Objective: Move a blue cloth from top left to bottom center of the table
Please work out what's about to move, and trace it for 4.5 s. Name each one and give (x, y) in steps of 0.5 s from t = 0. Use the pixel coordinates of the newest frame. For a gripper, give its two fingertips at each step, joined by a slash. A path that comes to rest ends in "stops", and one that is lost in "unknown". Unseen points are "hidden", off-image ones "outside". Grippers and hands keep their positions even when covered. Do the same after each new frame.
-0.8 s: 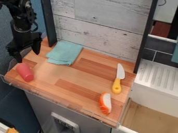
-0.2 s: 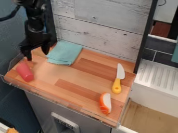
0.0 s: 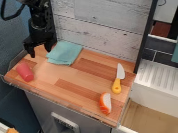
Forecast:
blue cloth: (64, 53) (64, 53) (65, 54) (66, 56) (68, 57) (71, 61) (78, 69) (79, 76) (76, 83) (73, 88)
black robot gripper: (33, 57)/(49, 52) (44, 56)/(58, 51) (51, 57)/(65, 52) (54, 59)/(68, 54) (57, 61)/(71, 57) (61, 64)/(75, 60) (67, 72)/(83, 69) (67, 78)/(84, 75) (64, 82)/(81, 80) (60, 85)/(79, 83)

